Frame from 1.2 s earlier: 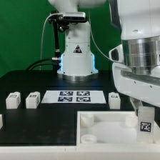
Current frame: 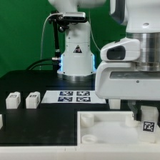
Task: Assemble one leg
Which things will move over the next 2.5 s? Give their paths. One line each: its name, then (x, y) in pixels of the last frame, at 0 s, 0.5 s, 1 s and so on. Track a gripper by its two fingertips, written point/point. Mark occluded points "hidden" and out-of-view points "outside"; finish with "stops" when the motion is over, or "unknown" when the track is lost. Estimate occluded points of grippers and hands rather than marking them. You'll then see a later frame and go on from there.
white table leg with marker: (149, 124) (147, 125) (148, 125) (147, 125) (146, 125) (146, 124)
gripper: (139, 120)/outside (139, 118)/(150, 123) (142, 115)/(143, 122) (142, 115)/(141, 121) (148, 109)/(147, 124) (155, 100)/(156, 113)

